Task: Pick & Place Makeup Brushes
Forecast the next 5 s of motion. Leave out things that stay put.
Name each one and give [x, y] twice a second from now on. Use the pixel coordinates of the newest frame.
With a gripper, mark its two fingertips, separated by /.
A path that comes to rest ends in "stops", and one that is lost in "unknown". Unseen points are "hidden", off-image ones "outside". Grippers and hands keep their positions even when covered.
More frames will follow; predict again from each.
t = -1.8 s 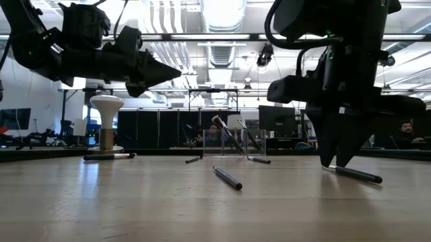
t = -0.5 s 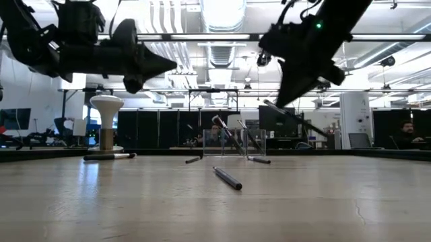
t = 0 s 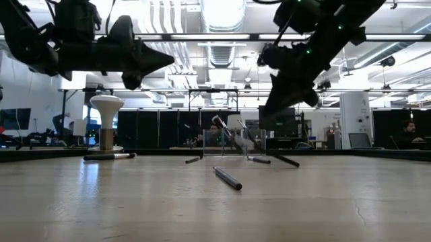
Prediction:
slim black makeup brush: [268, 152] [266, 157] [265, 161] [247, 150] [219, 115] [197, 43] [194, 30] [195, 29] [195, 29] [200, 45] [207, 77]
robot's left gripper: [172, 60]/[172, 60] [173, 63]/[173, 63] [173, 64]/[173, 64] [173, 67]/[173, 67] [174, 58]/[173, 51] [177, 36]/[176, 28] [189, 26]/[188, 18] [189, 23]/[188, 15] [198, 16]/[197, 8] [204, 35]/[204, 34] [214, 81]/[215, 81]
robot's right gripper: [264, 115]/[264, 115] [287, 136]/[292, 140] [281, 166]/[288, 167] [284, 170]/[284, 170] [232, 122]/[232, 123] [205, 57]/[205, 57] [201, 50]/[201, 50] [200, 47]/[200, 48] [199, 46]/[199, 47] [213, 58]/[216, 61] [236, 65]/[236, 65]

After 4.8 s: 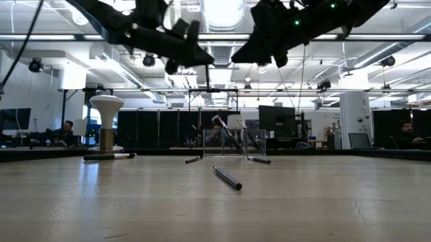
slim black makeup brush: [206, 67] [208, 92] [209, 117] [210, 132] [210, 134] stops
robot's left gripper: [210, 61]/[211, 61] [213, 100]/[214, 99] [215, 114]/[216, 113] [217, 119]/[219, 117] [214, 112]/[216, 111] [205, 118]/[205, 118] [203, 112]/[204, 111] [184, 98]/[185, 97] [135, 128]/[136, 128] [123, 150]/[129, 151] [125, 157]/[128, 157]
robot's right gripper: [232, 61]/[233, 62] [239, 70]/[239, 70] [239, 70]/[239, 70] [239, 70]/[239, 70] [239, 70]/[239, 70] [239, 70]/[239, 70] [239, 72]/[239, 72] [250, 93]/[250, 94] [254, 99]/[254, 99] stops

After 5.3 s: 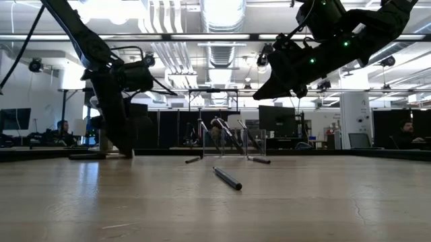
thick black and silver makeup brush: [100, 157] [119, 139] [148, 124] [176, 109] [207, 94] [215, 108] [215, 118] [218, 127] [220, 132] stops
robot's left gripper: [127, 155]/[127, 155] [143, 132]/[143, 132] [156, 112]/[156, 112] [186, 87]/[186, 87] [209, 68]/[209, 68] [212, 86]/[212, 86] [214, 97]/[214, 97] [214, 105]/[215, 104] [214, 104]/[216, 102] [216, 112]/[219, 110] [218, 117]/[222, 116]
robot's right gripper: [254, 99]/[254, 99] [260, 107]/[260, 107] [267, 111]/[267, 111] [273, 113]/[273, 113] [263, 99]/[263, 99] [263, 100]/[263, 100] [263, 100]/[263, 101] [261, 98]/[261, 98] [261, 99]/[261, 99] [259, 95]/[259, 95] [259, 95]/[259, 95]

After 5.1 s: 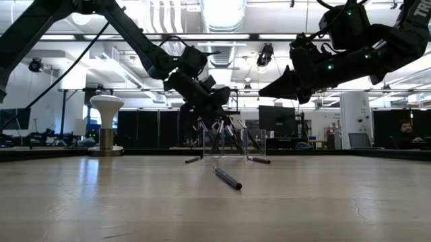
thick black and silver makeup brush: [218, 134] [218, 134] [218, 134] [215, 127] [212, 121] [209, 125] [212, 129] [216, 134] stops
robot's left gripper: [218, 117]/[223, 116] [222, 117]/[226, 116] [222, 118]/[226, 117] [222, 121]/[224, 120] [217, 103]/[217, 103] [213, 104]/[213, 104] [213, 107]/[215, 106] [214, 116]/[216, 115] [213, 117]/[217, 115] [210, 109]/[211, 109] [179, 100]/[179, 100]
robot's right gripper: [259, 95]/[259, 95] [259, 95]/[259, 95] [259, 95]/[259, 95] [259, 95]/[259, 95] [259, 95]/[259, 95] [259, 95]/[259, 95] [259, 95]/[259, 95] [259, 95]/[259, 95] [258, 94]/[258, 94] [260, 108]/[260, 108] [259, 122]/[262, 123]

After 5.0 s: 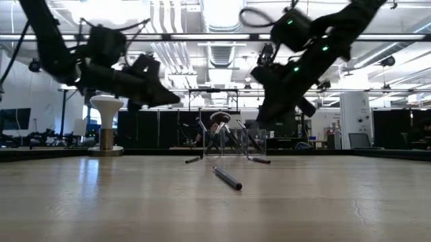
black makeup brush with silver ferrule: [259, 160] [259, 160] [266, 159] [241, 126] [232, 112] [229, 139] [225, 158] [222, 161] [224, 161] [222, 154] [213, 121]
robot's left gripper: [179, 100]/[179, 100] [177, 94]/[177, 94] [176, 95]/[176, 95] [173, 98]/[173, 98] [173, 98]/[173, 98] [173, 98]/[173, 98] [173, 98]/[173, 98] [173, 101]/[173, 101] [173, 100]/[173, 100] [174, 99]/[174, 99] [182, 83]/[183, 79]
robot's right gripper: [259, 122]/[262, 123] [250, 155]/[257, 156] [247, 163]/[250, 163] [230, 122]/[231, 122] [233, 85]/[233, 85] [242, 96]/[242, 96] [236, 118]/[240, 120] [232, 134]/[241, 138] [238, 162]/[245, 164] [244, 171]/[244, 171] [235, 145]/[235, 145]

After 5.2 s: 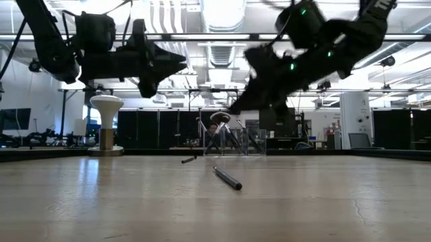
black makeup brush with silver ferrule: [209, 108] [207, 82] [206, 56] [207, 59] [211, 81] [213, 115] [210, 128] [210, 129] [210, 133] stops
robot's left gripper: [184, 66]/[184, 60] [193, 47]/[192, 41] [197, 40]/[196, 33] [203, 36]/[203, 33] [209, 64]/[210, 63] [214, 103]/[215, 103] [211, 111]/[212, 111] [208, 110]/[212, 109] [204, 103]/[208, 102] [198, 99]/[199, 99] [186, 132]/[189, 131]
robot's right gripper: [229, 114]/[230, 114] [218, 64]/[218, 65] [215, 60]/[215, 60] [214, 59]/[215, 59] [230, 78]/[234, 80] [243, 83]/[243, 83] [244, 85]/[244, 85] [244, 84]/[244, 84] [245, 86]/[245, 86] [258, 103]/[258, 103] [270, 109]/[270, 109]

